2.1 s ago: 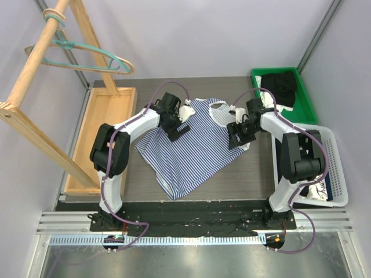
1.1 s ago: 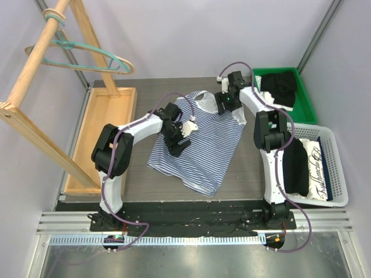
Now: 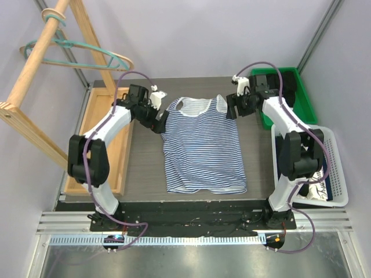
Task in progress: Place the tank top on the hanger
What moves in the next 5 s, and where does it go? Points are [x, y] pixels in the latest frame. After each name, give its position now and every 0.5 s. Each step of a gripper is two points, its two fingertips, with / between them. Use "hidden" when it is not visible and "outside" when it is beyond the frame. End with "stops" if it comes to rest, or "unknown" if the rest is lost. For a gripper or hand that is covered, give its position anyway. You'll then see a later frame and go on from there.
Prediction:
blue and white striped tank top: [203, 147] [203, 147] [203, 147] [203, 147] [203, 147] [203, 147] [203, 147] [203, 147] [203, 147] [203, 147] [217, 138]
robot's right gripper: [228, 117]/[239, 113] [226, 122]/[236, 119] [226, 126]/[235, 124] [230, 126]/[237, 125] [228, 121]/[234, 120] [228, 121]/[231, 120] [228, 118]/[232, 117] [227, 117]/[232, 115] [227, 118]/[230, 117] [230, 118]/[230, 118] [253, 99]/[253, 99]

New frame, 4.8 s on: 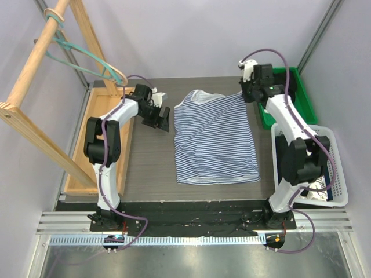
blue and white striped tank top: [214, 139] [220, 137] [223, 137] [223, 137] [223, 138] [198, 124] [206, 108] [210, 109] [216, 91] [213, 107] [208, 131]
beige wooden hanger: [78, 52] [79, 52] [77, 52] [78, 51] [78, 50] [76, 50] [75, 45] [80, 44] [77, 45] [79, 45] [75, 46]
robot's left gripper: [156, 127]/[169, 131] [162, 122]/[174, 124] [177, 113]/[189, 114] [184, 113]/[192, 114] [191, 117]/[191, 117] [169, 91]/[169, 91] [166, 91]/[166, 91] [167, 85]/[167, 85] [179, 69]/[180, 69] [183, 112]/[183, 112] [177, 153]/[178, 154]
robot's right gripper: [245, 97]/[245, 97] [251, 114]/[252, 114] [251, 118]/[251, 118] [249, 119]/[249, 119] [251, 117]/[251, 117] [252, 103]/[252, 103] [255, 74]/[255, 74] [263, 69]/[263, 69] [265, 54]/[265, 54] [255, 103]/[255, 103] [249, 152]/[251, 150]

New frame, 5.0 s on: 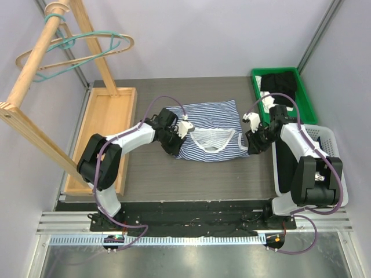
robot's left gripper: [177, 153]/[178, 155] [169, 156]/[174, 170] [168, 134]/[178, 146] [155, 128]/[166, 144] [127, 83]/[144, 102] [111, 61]/[126, 84] [100, 41]/[112, 64] [90, 19]/[104, 45] [85, 25]/[98, 50] [92, 26]/[102, 46] [91, 32]/[95, 40]
robot's right gripper: [249, 153]/[252, 150] [248, 142]/[256, 135] [236, 135]/[245, 134] [216, 79]/[230, 70] [201, 90]/[214, 79] [206, 101]/[219, 88] [209, 116]/[222, 104] [210, 116]/[223, 103] [211, 119]/[223, 107] [211, 123]/[224, 111] [211, 122]/[224, 110]

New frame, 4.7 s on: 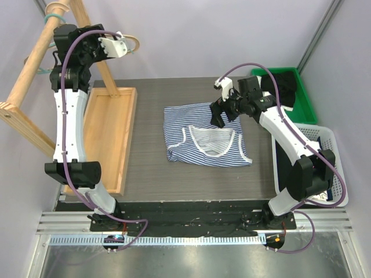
teal plastic hanger: [78, 49] [79, 50] [79, 52] [78, 53] [78, 51] [78, 56] [78, 58] [77, 56] [74, 54] [70, 57] [75, 73]
robot's left gripper: [90, 28]/[98, 43] [92, 31]/[92, 31] [92, 35]/[92, 35] [90, 35]/[90, 35] [90, 33]/[90, 33] [93, 39]/[93, 40] [94, 44]/[94, 45] [91, 39]/[91, 39] [83, 32]/[84, 32] [72, 33]/[72, 33] [83, 56]/[83, 57]
robot's right gripper: [211, 123]/[224, 111] [211, 122]/[224, 110] [211, 122]/[224, 110] [211, 122]/[224, 110] [211, 122]/[224, 110] [212, 122]/[225, 110] [214, 127]/[226, 115] [217, 129]/[228, 116] stops

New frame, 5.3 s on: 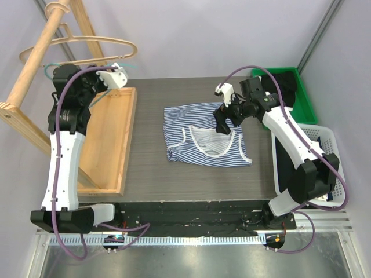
teal plastic hanger: [84, 86] [113, 106] [145, 118] [166, 121] [175, 121] [179, 123] [180, 123] [182, 117] [192, 113] [203, 125] [203, 126]
robot's left gripper: [94, 68]/[94, 69] [124, 88]/[124, 89] [157, 113]/[157, 113] [176, 111]/[176, 112] [187, 113]/[187, 114] [191, 115]/[191, 115] [191, 115]/[191, 116] [190, 95]/[191, 119] [159, 92]/[168, 117] [164, 108]/[169, 130] [172, 125]/[172, 142]
robot's right gripper: [217, 131]/[228, 117] [216, 122]/[228, 107] [215, 113]/[224, 100] [208, 123]/[211, 112] [202, 126]/[205, 116] [199, 131]/[201, 124] [201, 133]/[201, 132] [203, 130]/[204, 128] [224, 112]/[225, 111] [237, 134]/[238, 131] [236, 135]/[237, 133]

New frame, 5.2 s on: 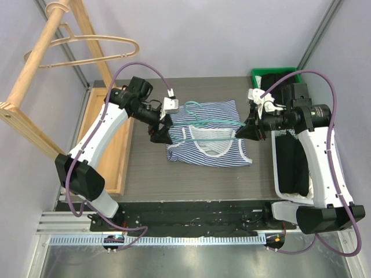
teal plastic hanger: [203, 126] [204, 125] [205, 126] [208, 133] [209, 135] [210, 132] [213, 127] [232, 113] [250, 111] [253, 114] [253, 116]
robot's left gripper: [173, 127]/[173, 143] [173, 135]/[173, 137] [172, 136]/[172, 138] [167, 138]/[167, 140] [168, 139]/[168, 141] [167, 138]/[167, 140] [168, 122]/[168, 145] [165, 116]/[171, 137] [178, 117]/[186, 133] [185, 123]/[191, 134] [187, 128]/[189, 132]
robot's right gripper: [236, 134]/[237, 132] [237, 131]/[237, 129] [237, 140]/[242, 120] [233, 141]/[236, 120] [230, 155]/[232, 139] [230, 150]/[230, 148] [234, 142]/[234, 141] [250, 134]/[251, 133] [263, 137]/[264, 136] [264, 142]/[265, 141] [264, 144]/[265, 143]

